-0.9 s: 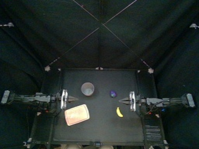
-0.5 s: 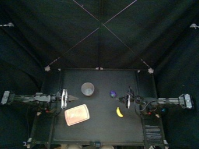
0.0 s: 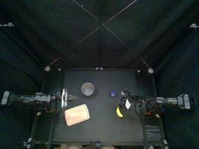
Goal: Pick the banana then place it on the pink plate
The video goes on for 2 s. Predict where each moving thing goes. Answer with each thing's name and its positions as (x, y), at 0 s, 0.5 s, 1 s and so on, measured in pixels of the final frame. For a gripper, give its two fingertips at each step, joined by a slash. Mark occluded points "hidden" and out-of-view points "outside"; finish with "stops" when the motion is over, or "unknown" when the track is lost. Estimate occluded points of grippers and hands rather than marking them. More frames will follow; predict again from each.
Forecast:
right gripper: (118, 107)/(118, 107) (128, 112)/(128, 113) (123, 112)/(126, 115) (120, 112)/(123, 116) (117, 112)/(120, 118)

